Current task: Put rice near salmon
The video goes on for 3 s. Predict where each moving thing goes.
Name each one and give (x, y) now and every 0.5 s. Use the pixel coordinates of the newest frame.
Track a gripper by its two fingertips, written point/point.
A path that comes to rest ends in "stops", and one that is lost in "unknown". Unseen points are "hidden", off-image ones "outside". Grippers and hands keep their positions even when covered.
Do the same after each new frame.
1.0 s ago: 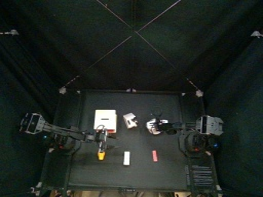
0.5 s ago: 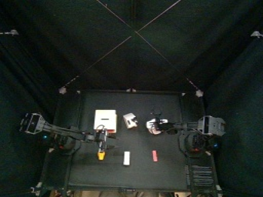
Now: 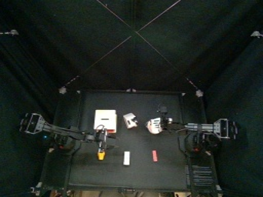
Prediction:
white slotted spatula: (160, 123) (161, 129) (159, 141) (155, 147) (152, 151) (151, 152) (151, 154)
right gripper: (166, 120)/(166, 123) (166, 125)/(166, 128) (164, 137)/(165, 140) (160, 144)/(161, 146) (158, 147)/(159, 150) (156, 148)/(157, 151) (156, 151)/(157, 154)

